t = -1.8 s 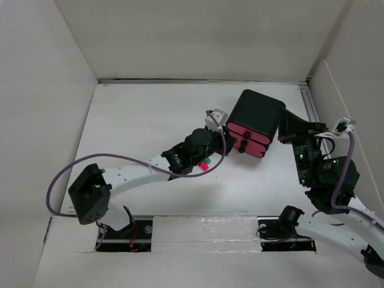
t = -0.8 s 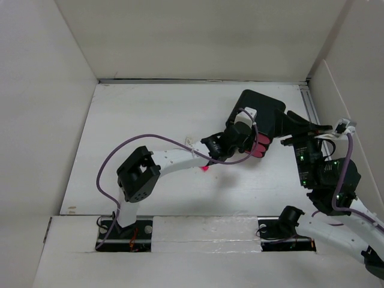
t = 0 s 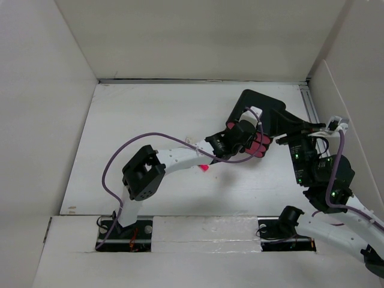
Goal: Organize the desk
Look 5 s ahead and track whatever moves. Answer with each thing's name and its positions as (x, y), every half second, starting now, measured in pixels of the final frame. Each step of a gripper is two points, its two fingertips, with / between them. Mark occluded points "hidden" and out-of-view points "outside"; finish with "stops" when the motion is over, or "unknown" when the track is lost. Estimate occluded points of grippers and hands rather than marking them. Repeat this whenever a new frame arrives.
pink top drawer: (254, 119) (251, 125) (247, 133) (245, 136) (243, 138) (243, 139) (243, 139) (242, 140) (242, 141) (241, 141) (240, 144)
robot's left gripper: (246, 133)/(250, 135) (241, 140)/(245, 142) (235, 147)/(238, 149) (232, 149)/(236, 151) (226, 150)/(236, 155) (214, 143)/(231, 150) (184, 150)/(204, 150) (169, 164)/(189, 160) (174, 162)/(192, 159) (175, 164)/(186, 162) (179, 140)/(190, 138)
robot's right gripper: (271, 107)/(282, 109) (265, 107)/(277, 109) (258, 107)/(270, 108) (255, 107)/(268, 108) (255, 106)/(267, 108) (256, 106)/(268, 107) (248, 106)/(269, 108) (232, 118)/(252, 118) stops

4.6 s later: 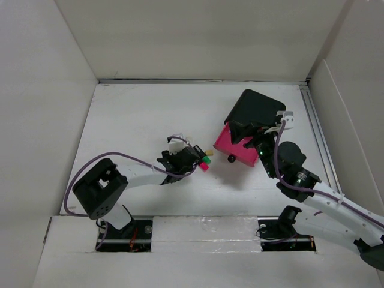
robot's left gripper: (174, 164)/(185, 162) (183, 136)/(195, 134) (216, 137)/(228, 139) (233, 136)/(244, 138) (233, 138)/(249, 143) (194, 119)/(208, 117) (184, 138)/(200, 137) (185, 138)/(193, 138) (184, 133)/(187, 133) (214, 118)/(217, 118) (234, 129)/(237, 129)
robot's right gripper: (230, 120)/(250, 119) (233, 119)/(252, 119) (254, 117)/(270, 119) (249, 117)/(267, 119) (252, 117)/(269, 119) (256, 118)/(258, 119) (248, 119)/(257, 120) (247, 119)/(257, 120) (247, 119)/(256, 120) (250, 118)/(259, 119) (266, 121)/(273, 122)

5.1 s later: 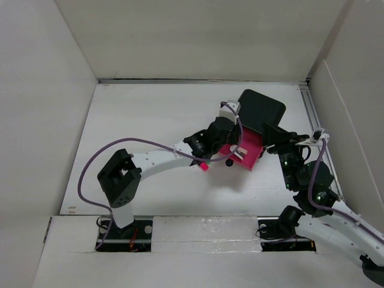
pink top drawer: (239, 145) (239, 145) (239, 145) (239, 145) (240, 145) (240, 144) (243, 139) (249, 129) (253, 121) stops
small white stapler: (239, 152) (238, 154) (238, 154) (238, 154) (238, 154) (238, 153) (240, 147) (246, 136) hidden hidden hidden
small white staple box: hidden hidden (234, 140) (234, 140) (235, 140) (235, 139) (236, 136) hidden hidden hidden (244, 125)
robot's left gripper: (236, 129)/(238, 130) (228, 126)/(238, 129) (208, 151)/(214, 153) (216, 162)/(225, 166) (223, 161)/(231, 165) (227, 161)/(231, 163) (230, 154)/(234, 156) (237, 143)/(241, 145) (242, 134)/(246, 136) (232, 131)/(247, 135) (230, 140)/(241, 144)
robot's right gripper: (263, 121)/(271, 122) (260, 121)/(268, 123) (255, 122)/(259, 123) (249, 122)/(258, 123) (251, 123)/(259, 123) (280, 125)/(286, 124) (312, 132)/(315, 130) (304, 130)/(307, 128) (302, 128)/(306, 128) (294, 128)/(298, 127) (285, 126)/(291, 126)

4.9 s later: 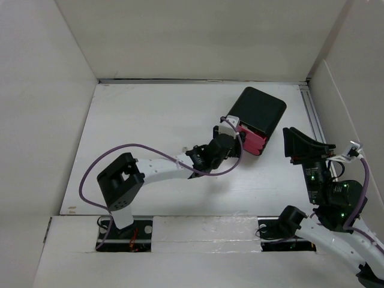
pink middle drawer: (251, 126) (251, 126) (250, 125) (250, 125) (250, 125) (250, 125) (250, 125) (250, 125) (247, 130) (242, 136) (238, 140)
robot's left gripper: (229, 139)/(240, 142) (238, 145)/(242, 147) (247, 132)/(248, 132) (247, 133)/(252, 135) (239, 135)/(247, 140) (233, 141)/(241, 146) (236, 135)/(244, 139) (240, 137)/(243, 139) (235, 142)/(239, 144) (228, 149)/(232, 151) (223, 152)/(227, 154)
robot's right gripper: (285, 126)/(291, 126) (284, 126)/(290, 126) (279, 125)/(285, 125) (278, 125)/(284, 125) (275, 124)/(280, 124) (272, 124)/(278, 123) (266, 124)/(273, 123) (265, 124)/(273, 123) (262, 123)/(270, 122) (259, 123)/(268, 122) (257, 123)/(266, 122)

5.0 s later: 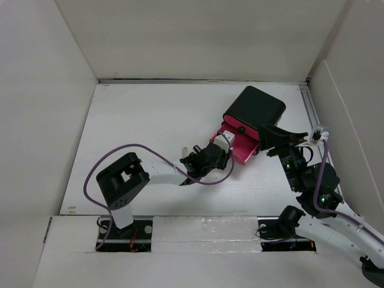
robot's left gripper: (223, 152)/(227, 155) (212, 148)/(226, 154) (200, 142)/(211, 144) (192, 159)/(201, 158) (196, 160)/(204, 159) (191, 163)/(201, 162) (193, 164)/(196, 163) (191, 162)/(194, 162) (213, 145)/(217, 145) (228, 141)/(231, 142) (227, 146)/(230, 147)

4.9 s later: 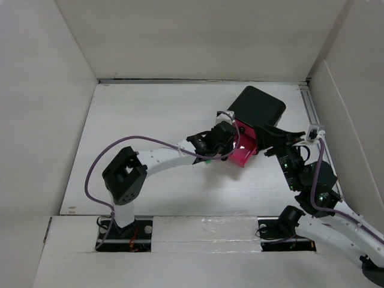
green-capped black highlighter: (202, 154) (202, 154) hidden hidden hidden hidden hidden hidden hidden (214, 139) hidden
robot's left gripper: (227, 145)/(231, 146) (226, 139)/(233, 140) (210, 143)/(213, 143) (195, 159)/(204, 158) (199, 158)/(207, 157) (194, 158)/(201, 157) (194, 157)/(202, 156) (198, 155)/(201, 155) (192, 154)/(194, 154) (200, 148)/(203, 148) (222, 147)/(224, 147)

